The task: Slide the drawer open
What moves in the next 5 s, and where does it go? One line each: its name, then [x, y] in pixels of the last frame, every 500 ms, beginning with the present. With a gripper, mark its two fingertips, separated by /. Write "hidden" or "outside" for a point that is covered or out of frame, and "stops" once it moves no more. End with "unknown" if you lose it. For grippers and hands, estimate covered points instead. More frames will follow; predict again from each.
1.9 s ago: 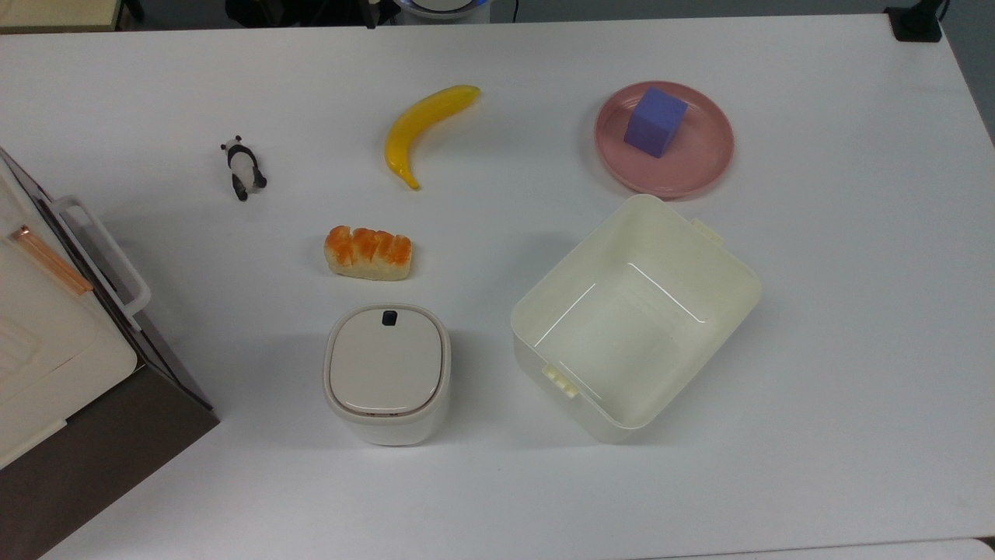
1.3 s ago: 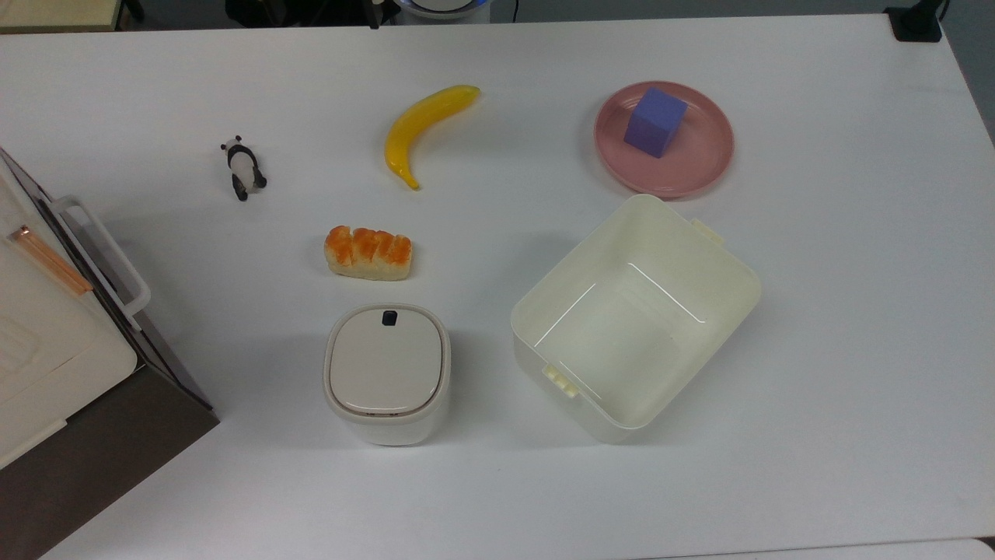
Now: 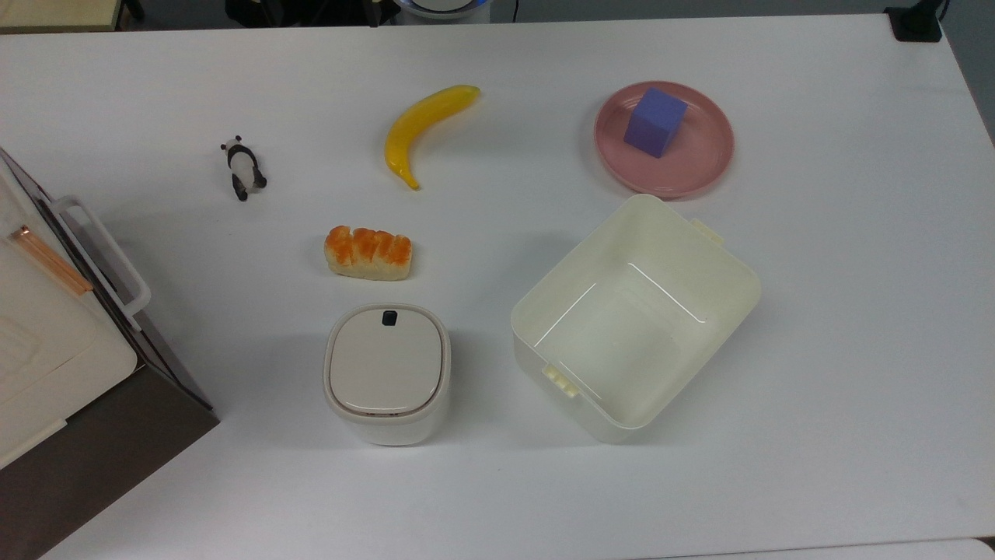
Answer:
gripper: [280, 21]/[370, 22] [234, 26]/[327, 11] [177, 118]/[266, 111] [128, 169]/[218, 169] [79, 194]/[166, 199] [57, 194]/[143, 201] [82, 220]/[168, 224] [94, 244]/[167, 251] [100, 247]/[127, 250] [102, 247]/[128, 250] [115, 244]/[140, 247]

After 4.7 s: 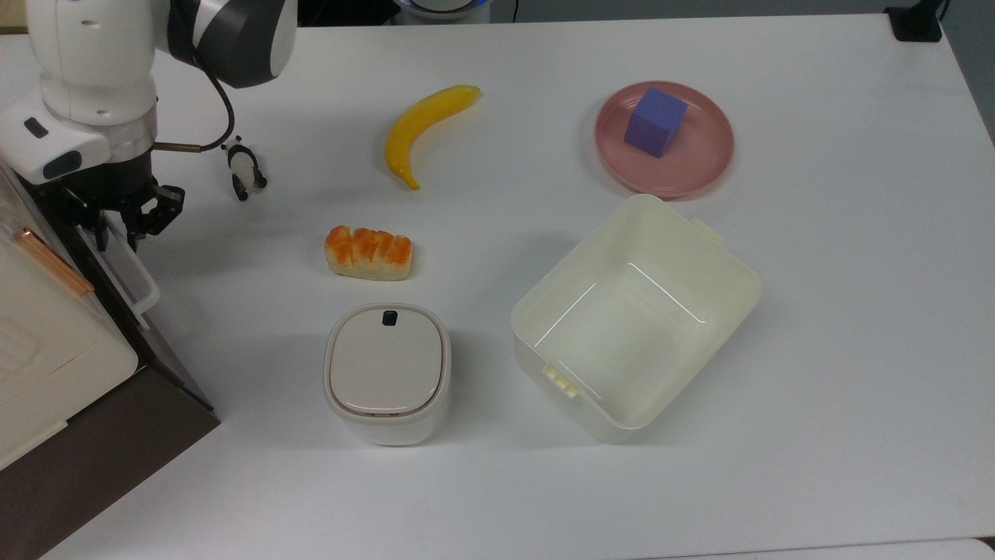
wooden drawer with white handle: [45, 324] [57, 318] [67, 313] [82, 304] [95, 296] [110, 288] [124, 281] [142, 275] [160, 268] stops
dark brown cabinet: [36, 372] [39, 368] [43, 366] [47, 362] [48, 361] [48, 361] [50, 359] stops
cream box with clear lid and copper handle: [17, 317] [22, 314] [26, 310] [30, 306] [30, 305] [31, 305] [33, 303] stops
gripper: [106, 246]/[132, 249] [124, 242]/[150, 245] [138, 241]/[163, 244] [158, 234]/[181, 236] [173, 226]/[195, 227] [192, 222]/[212, 223] [212, 219]/[231, 219] [233, 215]/[249, 215] [254, 210]/[269, 209] [238, 206]/[313, 201] [232, 201]/[314, 196]

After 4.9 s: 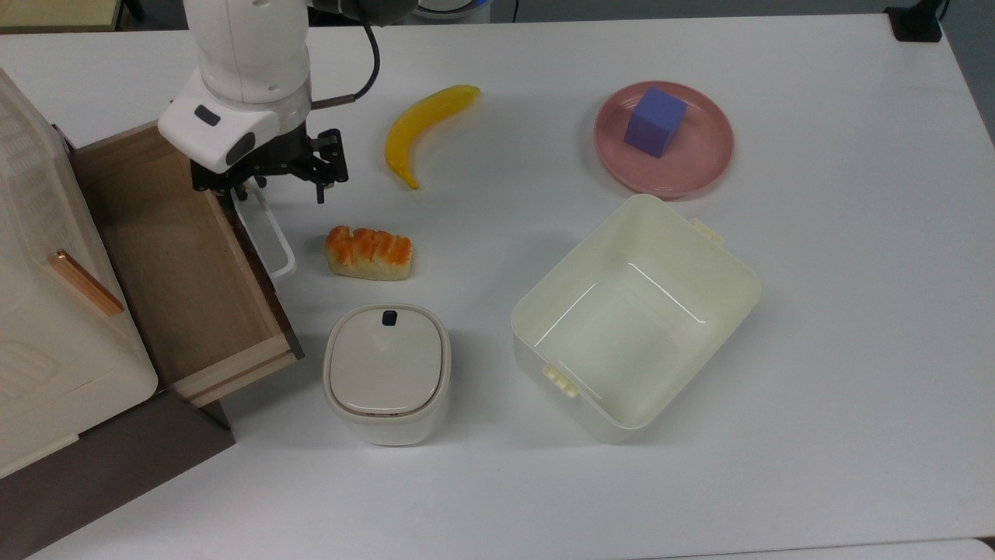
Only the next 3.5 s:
gripper: [234, 203]/[315, 199] [225, 181]/[310, 182] [248, 83]/[339, 85] [263, 50]/[353, 62] [275, 50]/[362, 66] [274, 48]/[360, 65] [285, 49]/[370, 63] [287, 46]/[369, 66]

